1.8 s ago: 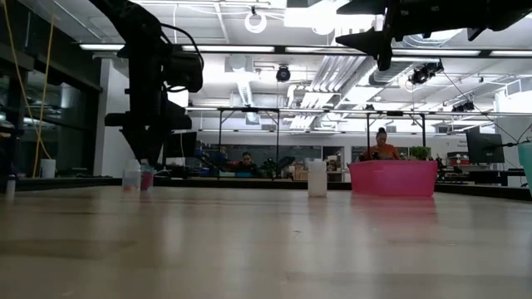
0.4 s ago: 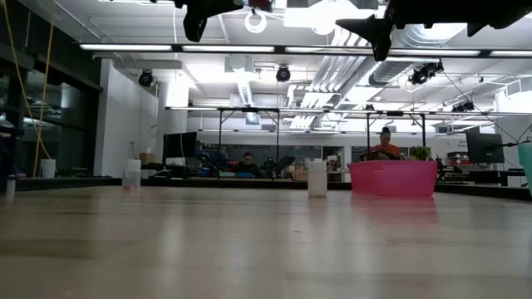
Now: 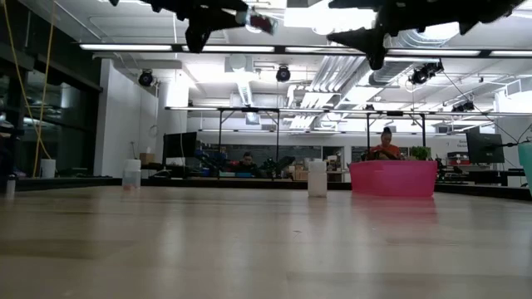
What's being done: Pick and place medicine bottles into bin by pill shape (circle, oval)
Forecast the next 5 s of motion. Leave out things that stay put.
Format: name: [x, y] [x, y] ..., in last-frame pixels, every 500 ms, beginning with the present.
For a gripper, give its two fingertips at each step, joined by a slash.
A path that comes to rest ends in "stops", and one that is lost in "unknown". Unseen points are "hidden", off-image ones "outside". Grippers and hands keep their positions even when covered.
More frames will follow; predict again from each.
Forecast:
small bottle with red contents: [257, 22] [274, 69] [277, 69] [277, 68] [277, 68] [277, 67] [284, 60] [316, 29] [332, 2] [338, 6] [338, 25]
robot's left gripper: [247, 23]/[248, 13] [266, 64]/[268, 57] [269, 63]/[270, 56] [269, 63]/[271, 55] [269, 63]/[271, 56] [269, 63]/[271, 55] [268, 60]/[270, 43] outside outside stops
robot's right gripper: [327, 9]/[326, 38] [296, 39]/[295, 61] [275, 61]/[278, 82] [273, 62]/[277, 82] [274, 66]/[276, 76] [274, 67]/[276, 75] [276, 62]/[277, 71] [320, 23]/[320, 32] [328, 5]/[327, 16] outside/[331, 5] [333, 28]/[336, 35]

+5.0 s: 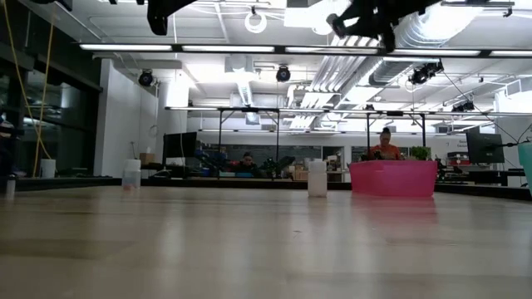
robot's right gripper: [333, 28]/[336, 35] [389, 133]/[397, 135] [391, 168]/[400, 170] [391, 175]/[403, 177] [349, 96]/[363, 111] outside/[340, 10] outside/[340, 8] outside/[338, 19] [309, 102]/[322, 111] [299, 149]/[319, 150] [305, 169]/[327, 171]

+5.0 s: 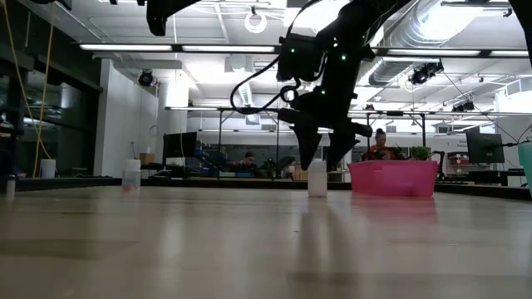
white medicine bottle: [318, 179] [321, 179] [362, 147] [344, 40] [337, 5] [337, 2] hidden hidden hidden hidden hidden
robot's right gripper: [305, 169]/[327, 171] [311, 173]/[324, 173] [358, 138]/[365, 140] [344, 33]/[345, 45] outside/[342, 4] outside/[342, 2] outside outside outside outside outside

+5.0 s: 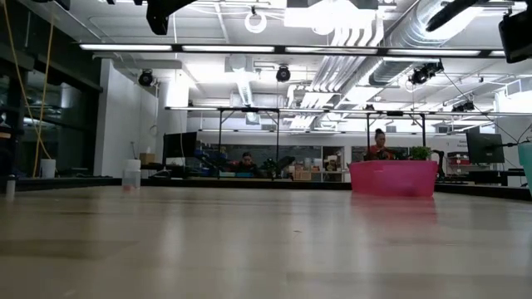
robot's left gripper: outside outside outside outside outside outside [150, 28]/outside [49, 124]/[8, 97] [6, 140]/outside [13, 150]/outside [32, 144]/outside
robot's right gripper: outside outside/[474, 28] outside/[335, 29] [338, 23]/[328, 60] outside/[313, 34] outside/[309, 25] outside/[310, 28] [316, 8]/[311, 39] [317, 12]/[312, 42] [318, 16]/[313, 45] [318, 19]/[313, 48]

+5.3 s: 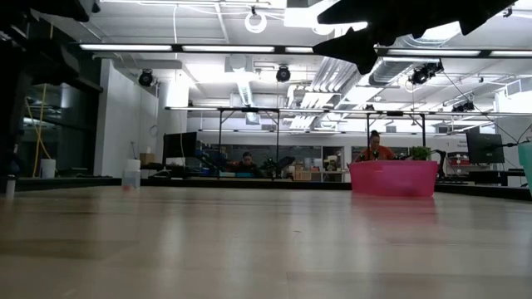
clear greenish medicine bottle: hidden hidden hidden hidden [69, 91] [208, 15] hidden hidden hidden [374, 13] [420, 20]
robot's left gripper: [29, 146]/outside [35, 146]/outside [19, 172]/outside [20, 157]/outside [133, 62]/[126, 50] outside outside outside outside [287, 13]/outside [486, 9]/outside
robot's right gripper: [317, 22]/[313, 50] [317, 22]/[313, 50] [316, 24]/[313, 51] [316, 25]/[313, 51] [313, 3]/[309, 33] outside outside outside outside outside outside

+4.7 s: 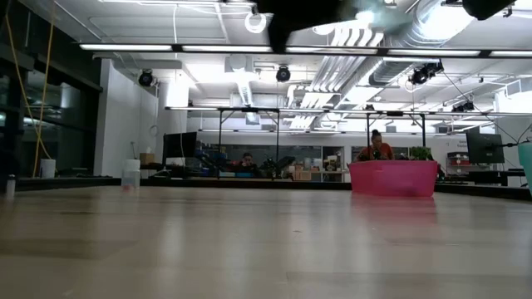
clear greenish medicine bottle: [374, 13] [451, 25] [527, 37] [523, 66] [519, 95] [432, 81] [294, 47] [263, 30] [274, 38] [275, 36] [277, 35]
robot's left gripper: [362, 19]/[369, 5] [526, 26]/outside [524, 40]/outside [501, 71]/[521, 60] [509, 71]/[529, 60] [433, 64]/[441, 55] [293, 46]/[293, 35] [259, 27]/[260, 18] [270, 35]/[271, 25] [273, 29]/[274, 18] [273, 29]/[274, 19]
robot's right gripper: outside outside outside outside outside outside outside outside/[305, 27] [281, 34]/[283, 59] [274, 34]/[277, 51] [275, 37]/[277, 48]

